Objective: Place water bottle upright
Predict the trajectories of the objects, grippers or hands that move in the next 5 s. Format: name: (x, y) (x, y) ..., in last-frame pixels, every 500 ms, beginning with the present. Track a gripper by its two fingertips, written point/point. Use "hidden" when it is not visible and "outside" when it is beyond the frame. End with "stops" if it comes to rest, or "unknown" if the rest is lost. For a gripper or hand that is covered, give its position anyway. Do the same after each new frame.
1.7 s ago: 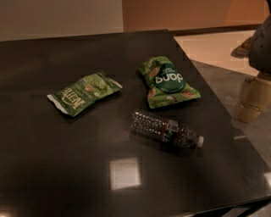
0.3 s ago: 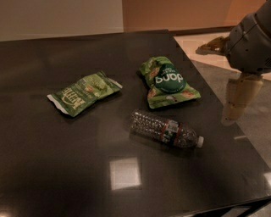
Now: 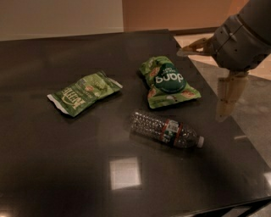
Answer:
robot gripper: (178, 53)/(219, 120) (159, 60)/(216, 116) (149, 70)/(215, 117) (148, 86)/(220, 119) (147, 92)/(220, 120) (145, 95)/(218, 116) (141, 101)/(213, 107) (139, 120)/(202, 105) (143, 144)/(192, 108) (150, 153)/(189, 110) (155, 155)/(186, 110)

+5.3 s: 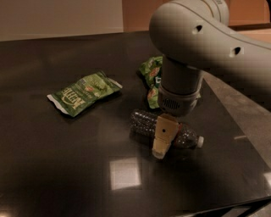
clear plastic water bottle: (165, 129) (164, 130) (163, 131) (155, 126) (145, 121) (138, 118) (137, 117) (136, 114) (136, 111) (138, 105) (142, 93)
robot gripper: (158, 157)/(186, 112) (162, 153)/(181, 120) (164, 147)/(175, 126) (156, 141)/(169, 121) (144, 136)/(161, 121) (131, 133)/(155, 124) (126, 131)/(154, 131) (123, 123)/(151, 130) (122, 117)/(149, 128) (123, 108)/(149, 124) (129, 90)/(149, 113)

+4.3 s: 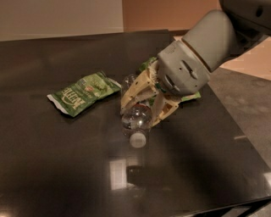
clear plastic water bottle: (136, 109) (140, 97) (145, 85) (144, 77) (135, 76) (133, 76) (122, 75) (112, 79) (105, 89) (104, 88) (105, 85)
robot gripper: (122, 114)/(148, 127) (127, 96)/(149, 117) (133, 78)/(150, 106) (133, 65)/(149, 98) (124, 62)/(145, 96) (121, 62)/(141, 95) (111, 61)/(126, 95) (102, 63)/(109, 100) (98, 71)/(98, 110) (98, 70)/(97, 108) (102, 67)/(97, 105)

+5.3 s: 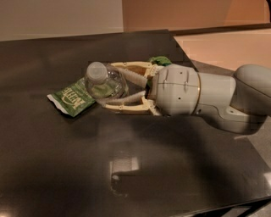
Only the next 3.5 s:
clear plastic water bottle: (106, 86) (107, 99) (109, 109) (112, 117) (114, 125) (114, 130) (114, 135) (114, 138)
robot gripper: (106, 66)/(98, 103) (109, 78)/(95, 109) (112, 87)/(96, 117) (115, 95)/(100, 125) (118, 103)/(103, 133) (116, 107)/(103, 138) (115, 112)/(102, 143) (114, 116)/(101, 146)

